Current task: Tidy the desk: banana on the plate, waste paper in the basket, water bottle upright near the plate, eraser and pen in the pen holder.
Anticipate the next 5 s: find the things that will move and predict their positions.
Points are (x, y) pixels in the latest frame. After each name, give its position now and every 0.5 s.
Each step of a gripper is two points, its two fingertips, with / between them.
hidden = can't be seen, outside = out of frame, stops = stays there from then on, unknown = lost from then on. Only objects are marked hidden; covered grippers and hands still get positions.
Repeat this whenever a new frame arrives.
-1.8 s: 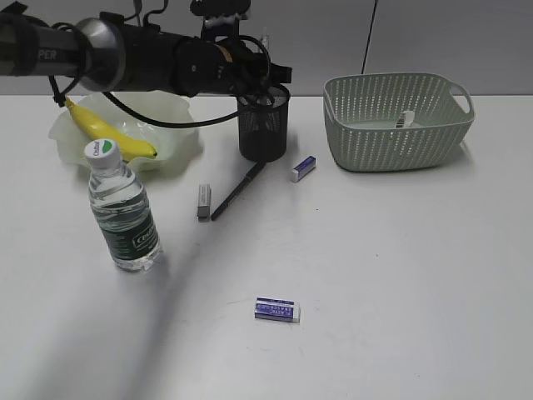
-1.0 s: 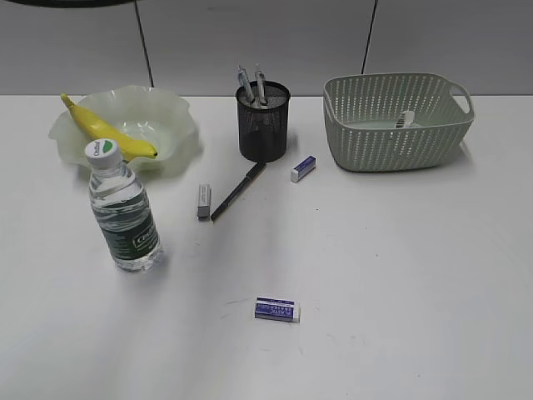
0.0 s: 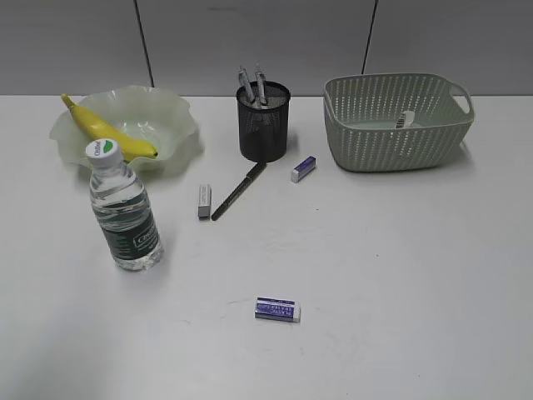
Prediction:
black pen: (238, 192) (238, 192) (238, 192) (238, 192) (238, 192) (238, 192) (238, 192) (234, 150) (230, 105) (243, 83) (264, 73)
robot's right gripper: outside outside (482, 111)/(515, 92) (276, 81)/(304, 78) (225, 144)/(251, 150) (223, 181)/(246, 191) (228, 196)/(249, 205) (231, 188)/(236, 190) (220, 123)/(226, 125) (263, 36)/(269, 37) (263, 46)/(269, 46)

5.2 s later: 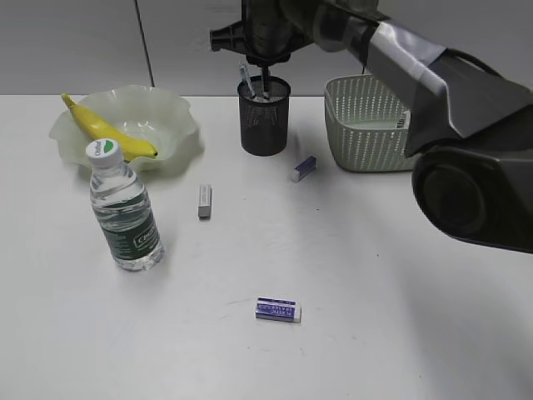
black pen: (266, 82) (265, 101) (265, 107) stops
robot's left gripper: outside outside outside outside outside outside outside outside (147, 35)/(176, 37) (230, 83)/(255, 85) (234, 128)/(262, 129)
robot's right gripper: (261, 61)/(267, 61) (251, 76)/(272, 75) (260, 44)/(291, 43) outside outside outside outside outside stops

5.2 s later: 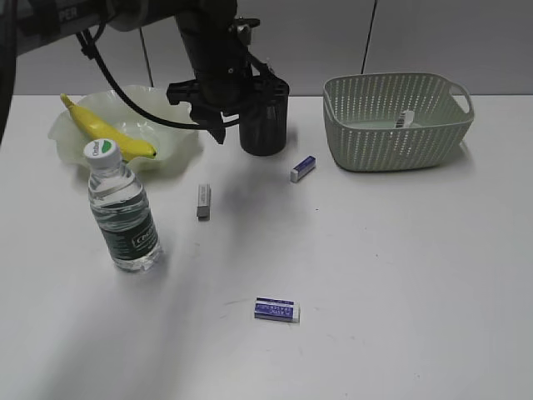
robot's left gripper: (225, 137)/(253, 138) (218, 154)/(246, 154) (219, 138)/(248, 138) (197, 162)/(227, 163) (194, 194)/(222, 197) (195, 205)/(216, 208) (206, 203)/(216, 205) (249, 103)/(259, 104) (273, 68)/(282, 68) (265, 80)/(273, 81) (254, 79)/(278, 83)

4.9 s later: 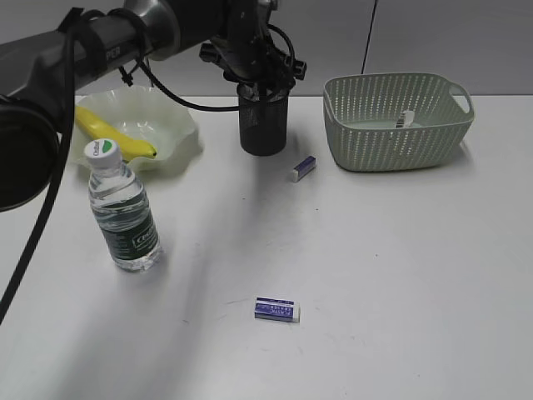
blue and white eraser: (277, 310) (277, 310) (277, 310) (277, 310) (277, 310) (277, 310) (277, 310) (277, 310) (277, 307) (275, 298) (274, 289)
robot's left gripper: (254, 81)/(275, 84) (240, 26)/(269, 30) outside outside outside outside stops
robot's right gripper: outside outside outside outside outside outside (472, 236)/(490, 202) (336, 258)/(342, 230) (293, 300)/(299, 267) (272, 310)/(280, 278) (276, 307)/(279, 293)

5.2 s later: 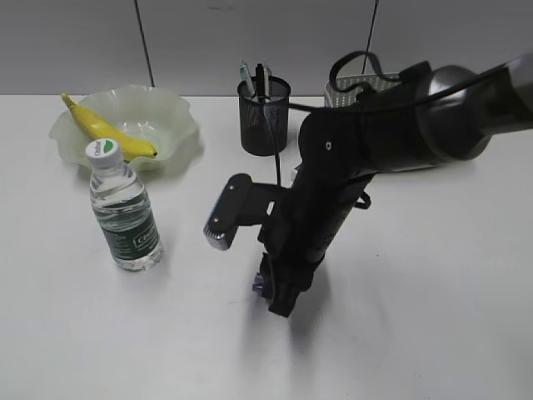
blue and white eraser: (273, 286) (265, 122) (257, 43) (252, 51) hidden hidden hidden hidden hidden hidden hidden
robot's left gripper: outside outside outside outside outside outside outside outside outside (156, 79)/(185, 88) (253, 100)/(276, 108)
robot's right gripper: (270, 293)/(273, 279) (231, 102)/(242, 93) (260, 50)/(272, 45) (251, 69)/(263, 65) (259, 66)/(279, 61) (289, 81)/(309, 72) (379, 151)/(402, 138) outside outside stops

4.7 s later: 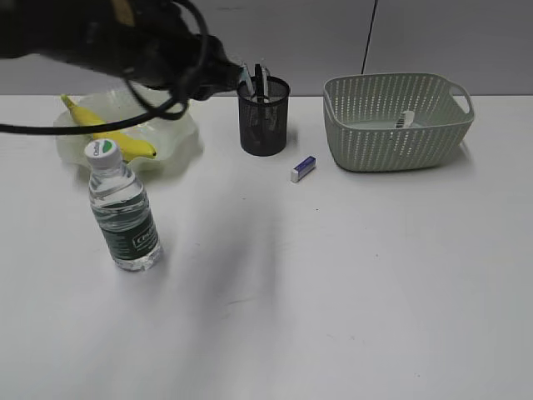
blue and white eraser: (303, 168) (303, 168) (303, 168) hidden hidden hidden hidden (256, 73) (258, 78) hidden hidden
robot's left gripper: (206, 72)/(232, 80) (269, 114)/(296, 123) (291, 142)/(318, 151) (295, 162)/(319, 170) (299, 170)/(303, 172) (299, 133)/(303, 134) (278, 61)/(283, 63) (255, 77)/(260, 77) (254, 71)/(270, 72) (242, 46)/(266, 47) outside/(189, 6)

